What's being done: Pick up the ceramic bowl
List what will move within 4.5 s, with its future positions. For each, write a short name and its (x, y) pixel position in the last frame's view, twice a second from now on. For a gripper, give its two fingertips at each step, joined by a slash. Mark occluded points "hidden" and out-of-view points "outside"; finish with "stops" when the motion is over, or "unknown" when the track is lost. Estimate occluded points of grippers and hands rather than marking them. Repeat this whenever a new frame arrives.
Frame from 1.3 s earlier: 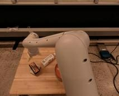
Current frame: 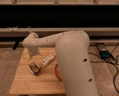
orange ceramic bowl: (65, 70) (65, 70) (65, 70) (65, 70) (65, 70) (65, 70) (65, 70) (65, 69) (63, 69) (62, 67)
dark wrapped snack bar: hidden hidden hidden (67, 69) (67, 69) (67, 69) (67, 69) (67, 69) (65, 68) (64, 66)
robot's right gripper: (29, 62)/(40, 56) (29, 62)/(40, 56) (29, 62)/(40, 56) (34, 62)/(46, 56) (45, 66)/(57, 63) (50, 71)/(61, 69) (54, 72)/(59, 71) (56, 71)/(57, 71) (55, 69)/(55, 69) (52, 68)/(53, 68)

